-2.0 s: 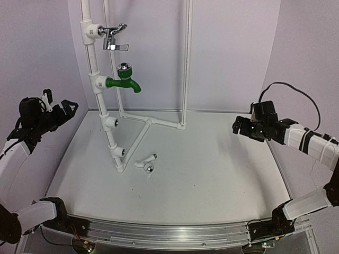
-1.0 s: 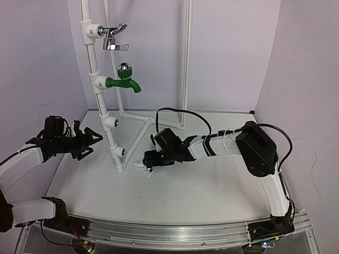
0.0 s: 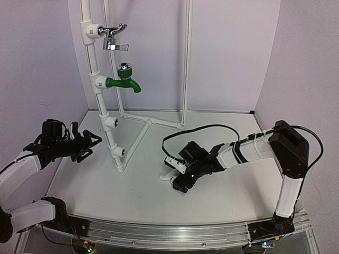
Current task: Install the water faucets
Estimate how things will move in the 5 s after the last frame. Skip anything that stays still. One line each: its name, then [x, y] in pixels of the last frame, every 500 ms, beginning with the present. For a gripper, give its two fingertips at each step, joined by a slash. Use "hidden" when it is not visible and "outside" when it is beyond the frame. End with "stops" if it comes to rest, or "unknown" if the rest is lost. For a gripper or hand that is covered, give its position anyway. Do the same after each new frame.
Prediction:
white faucet with chrome-capped knob: [173, 177] [185, 166] [186, 166] [188, 164] [175, 163] [157, 165] [151, 167] [149, 165] [143, 153] [144, 147] [150, 149]
left gripper: [102, 140]/[93, 152] [103, 140]/[94, 152] [103, 138]/[95, 149] [104, 137]/[97, 147] [118, 150]/[111, 159] [136, 161]/[127, 167] [143, 161]/[134, 168] [144, 157]/[135, 163] [137, 146]/[134, 148] [136, 141]/[134, 143] [133, 140]/[131, 142]
right gripper: [180, 190]/[173, 184] [175, 173]/[172, 167] [177, 170]/[176, 166] [181, 170]/[179, 166] [169, 170]/[170, 165] [152, 169]/[156, 164] [147, 170]/[152, 165] [145, 170]/[149, 165] [142, 162]/[144, 159] [140, 148]/[143, 146] [142, 144]/[145, 142]

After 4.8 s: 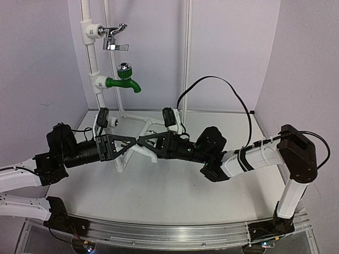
white faucet with chrome-capped knob: [145, 147] [157, 154] [165, 143] [158, 140] [152, 143] [136, 146] [125, 149] [126, 151] [128, 149] [129, 143] [126, 141]
left gripper: [137, 140]/[135, 142] [127, 141]/[125, 142] [100, 137]/[98, 138] [99, 118]/[97, 120] [99, 118]/[98, 120] [106, 135]/[104, 140] [112, 146]/[110, 152] [114, 144]/[113, 151] [116, 144]/[114, 151] stops
right gripper: [137, 141]/[141, 139] [149, 149]/[151, 147] [154, 144]/[157, 141] [146, 140]/[149, 137] [142, 140]/[145, 138] [127, 143]/[130, 140] [117, 145]/[120, 142] [118, 146]/[121, 144] [119, 144]/[122, 142] [119, 137]/[122, 135] [116, 135]/[119, 133]

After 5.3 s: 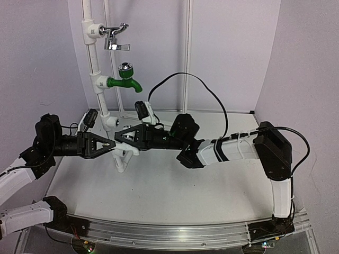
white faucet with chrome-capped knob: [124, 142] [124, 141] [124, 140] [134, 141] [150, 145] [151, 141] [145, 133] [139, 130] [134, 131] [128, 130] [127, 129]
left gripper: [115, 144]/[114, 148] [115, 142]/[113, 146] [115, 140]/[113, 144] [112, 130]/[110, 133] [108, 115]/[106, 118] [108, 109]/[105, 111] [111, 107]/[106, 107] [112, 106]/[108, 105] stops
right gripper: [114, 135]/[118, 134] [118, 137]/[121, 135] [121, 137]/[124, 136] [133, 143]/[135, 139] [149, 150]/[150, 144] [151, 144]/[152, 140] [146, 132]/[147, 132] [141, 125]/[143, 129] [135, 126]/[137, 130] [129, 125]/[131, 128] [128, 124]/[130, 128]

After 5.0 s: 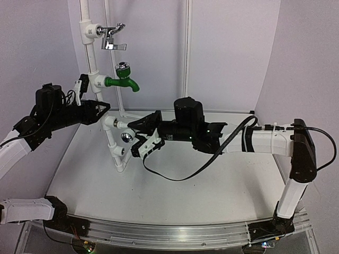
white faucet with chrome-capped knob: [127, 129] [126, 128] [126, 128] [125, 129] [124, 129] [123, 130] [122, 129] [121, 128] [120, 128] [119, 127] [118, 126]
right gripper: [128, 124]/[130, 128] [126, 123]/[128, 127] [126, 124]/[128, 128] [125, 124]/[127, 128] [124, 125]/[126, 129] [123, 126]/[125, 130] [122, 125]/[124, 131] [122, 124]/[124, 131] [121, 123]/[123, 131] [119, 122]/[121, 131] [118, 121]/[120, 131]

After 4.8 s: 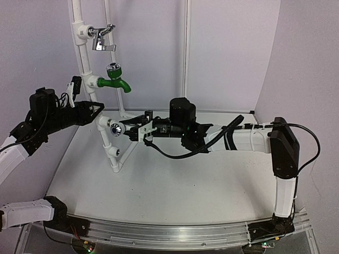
white faucet with chrome-capped knob: [118, 126] [117, 125] [118, 125] [119, 125] [120, 124] [119, 121] [120, 119] [123, 118] [151, 119] [137, 122] [121, 123]
left gripper: [104, 106]/[101, 104] [104, 106]/[101, 104] [104, 106]/[101, 104] [104, 106]/[101, 104] [103, 105]/[100, 103] [102, 104]/[99, 103] [103, 104]/[100, 103] [104, 104]/[101, 103] [107, 104]/[103, 104] [107, 118]/[106, 122] [106, 130]/[109, 139]
right gripper: [119, 122]/[120, 131] [118, 121]/[119, 131] [118, 120]/[118, 130] [119, 120]/[119, 130] [120, 119]/[118, 128] [122, 118]/[118, 127] [123, 117]/[119, 123] [125, 116]/[120, 119] [152, 119]/[148, 122] [138, 121]/[135, 126] [121, 122]/[119, 129]

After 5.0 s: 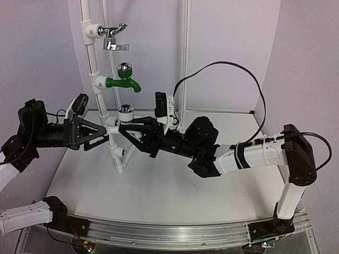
white faucet with chrome-capped knob: [121, 123] [120, 126] [123, 129] [122, 131] [129, 137] [136, 141] [136, 132] [133, 128] [129, 128] [126, 129] [124, 127]
left gripper: [106, 130]/[109, 139] [110, 131]/[111, 136] [113, 134]/[113, 138] [113, 136]/[113, 140] [110, 128]/[108, 134] [100, 111]/[95, 117] [109, 110]/[103, 110] [111, 108]/[107, 107] [110, 107]/[107, 106] stops
right gripper: [121, 122]/[119, 129] [119, 127]/[116, 135] [121, 139]/[117, 152] [121, 134]/[116, 140] [128, 140]/[123, 145] [135, 138]/[134, 146] [134, 126]/[136, 134] [131, 122]/[134, 129] [127, 122]/[130, 128] [124, 122]/[126, 129] [122, 120]/[125, 127]

